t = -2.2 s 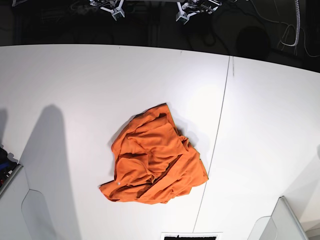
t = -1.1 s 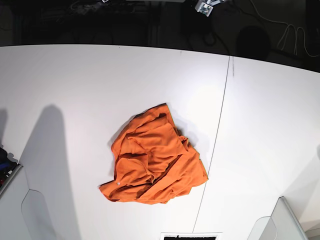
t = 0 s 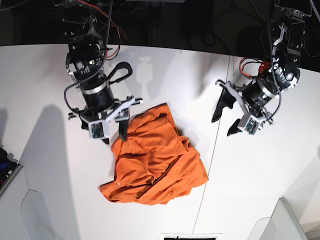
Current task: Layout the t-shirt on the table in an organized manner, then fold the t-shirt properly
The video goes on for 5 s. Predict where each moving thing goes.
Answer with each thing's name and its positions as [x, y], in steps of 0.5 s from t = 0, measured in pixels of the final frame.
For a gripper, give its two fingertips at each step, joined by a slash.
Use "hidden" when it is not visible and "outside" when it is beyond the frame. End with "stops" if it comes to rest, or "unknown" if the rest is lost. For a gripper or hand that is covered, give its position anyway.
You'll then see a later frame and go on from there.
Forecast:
orange t-shirt: [154, 163] [159, 163] [163, 162] [171, 161] [177, 156] [178, 155] [176, 157] [161, 157] [143, 152] stops
robot's left gripper: [224, 130]/[207, 118] [210, 174]/[194, 167] [191, 166]/[186, 164] [210, 180]/[208, 179] [213, 171]/[211, 170] [212, 159]/[211, 158] [222, 164]/[216, 160] [258, 171]/[253, 168] [237, 155]/[224, 147] [165, 175]/[151, 159] [157, 175]/[143, 160]
robot's right gripper: [123, 142]/[107, 143] [143, 175]/[130, 177] [141, 169]/[140, 169] [102, 182]/[102, 182] [119, 154]/[113, 156] [149, 166]/[136, 173] [150, 178]/[149, 178] [101, 192]/[100, 193] [94, 136]/[79, 137] [100, 144]/[84, 143] [106, 134]/[92, 132]

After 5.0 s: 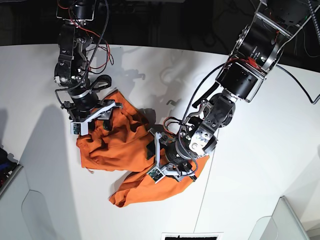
orange t-shirt: [142, 152] [142, 153] [144, 152] [156, 149] [162, 143] [160, 141] [158, 142] [158, 145] [158, 146] stops
robot's left gripper: [157, 175]/[143, 160] [158, 176]/[151, 168] [174, 182]/[173, 181] [238, 185]/[237, 185] [239, 146]/[228, 141] [231, 160]/[221, 155] [228, 153]/[217, 148] stops
robot's right gripper: [106, 134]/[92, 132] [106, 134]/[92, 132] [102, 132]/[94, 132] [87, 128]/[87, 128] [87, 117]/[83, 117] [79, 157]/[66, 156] [84, 151]/[82, 151] [76, 191]/[74, 191] [85, 138]/[73, 138] [80, 142]/[68, 141] [92, 142]/[91, 142]

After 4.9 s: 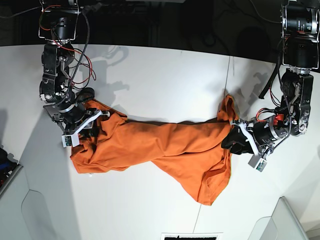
orange t-shirt: [158, 146] [166, 152] [167, 153] [157, 148] [157, 148] [156, 148] [152, 150] [149, 152] stops
robot's left gripper: [229, 154]/[219, 148] [230, 151]/[220, 144] [231, 150]/[221, 143] [231, 149]/[221, 143] [230, 150]/[220, 144] [229, 150]/[219, 143] [229, 144]/[219, 138] [229, 140]/[219, 133] [225, 141]/[216, 134] [200, 121]/[192, 112] [196, 117]/[187, 108]
robot's right gripper: [95, 140]/[89, 140] [92, 177]/[91, 177] [95, 179]/[90, 179] [99, 157]/[91, 158] [103, 132]/[91, 133] [95, 131]/[94, 131] [88, 180]/[87, 180] [103, 219]/[83, 219] [101, 159]/[80, 160] [69, 135]/[49, 132] [49, 134]/[39, 131]

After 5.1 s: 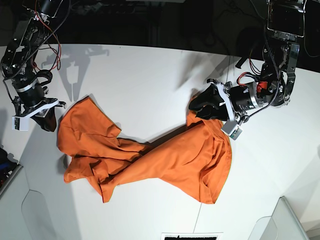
orange t-shirt: [149, 153] [149, 153] [149, 153] [149, 152] [148, 146] [141, 132] [136, 123] [136, 123] [140, 128] [163, 139] [174, 145]
robot's left gripper: [196, 116]/[187, 108] [203, 117]/[194, 108] [205, 116]/[195, 107] [212, 116]/[204, 110] [224, 112]/[223, 112] [248, 108]/[248, 108] [249, 149]/[243, 144] [184, 162]/[170, 152] [184, 160]/[184, 160] [233, 185]/[233, 185] [227, 181]/[227, 181]
robot's right gripper: [50, 133]/[48, 133] [92, 122]/[92, 122] [74, 129]/[74, 129] [78, 120]/[73, 119] [57, 114]/[57, 114] [31, 110]/[31, 110] [29, 113]/[28, 113] [31, 110]/[31, 110] [40, 108]/[40, 108] [29, 102]/[29, 102] [52, 137]/[50, 137]

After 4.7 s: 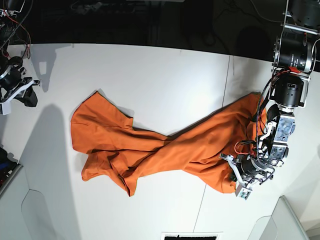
orange t-shirt: [174, 145] [174, 145] [173, 143] [172, 143] [171, 143] [178, 135] [178, 125] [169, 114] [165, 110] stops
robot's left gripper: [227, 183]/[227, 183] [227, 181]/[227, 180] [224, 164]/[224, 164] [224, 164]/[223, 164] [226, 162]/[223, 161] [244, 160]/[242, 159] [243, 154]/[241, 153] [249, 153]/[240, 149] [236, 169]/[227, 163] [233, 141]/[224, 134] [263, 116]/[253, 110]
robot's right gripper: [33, 111]/[33, 111] [80, 143]/[70, 144] [105, 183]/[89, 186] [111, 174]/[108, 175] [107, 207]/[106, 208] [65, 177]/[64, 177] [62, 115]/[61, 116] [71, 76]/[61, 81] [56, 111]/[44, 115] [65, 72]/[55, 77] [72, 66]/[57, 73]

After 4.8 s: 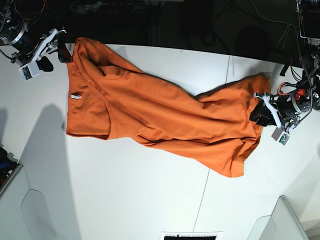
orange t-shirt: [165, 110] [164, 110] [166, 112] [169, 118] [162, 126] [144, 147] [137, 153] [135, 151] [134, 149] [138, 151] [136, 147]
robot's left gripper: [255, 129]/[246, 124] [260, 101]/[246, 93] [263, 105]/[263, 104] [313, 149]/[313, 149] outside [275, 196]/[274, 196] [264, 187]/[253, 185] [257, 145]/[248, 143] [237, 147]/[226, 144] [241, 148]/[239, 148] [249, 162]/[248, 162]
robot's right gripper: [67, 67]/[52, 73] [92, 63]/[77, 70] [80, 87]/[78, 88] [20, 119]/[18, 120] outside [16, 184]/[15, 184] [27, 182]/[14, 178] [12, 118]/[1, 113] [42, 104]/[32, 98] [68, 109]/[67, 108] [49, 121]/[49, 121]

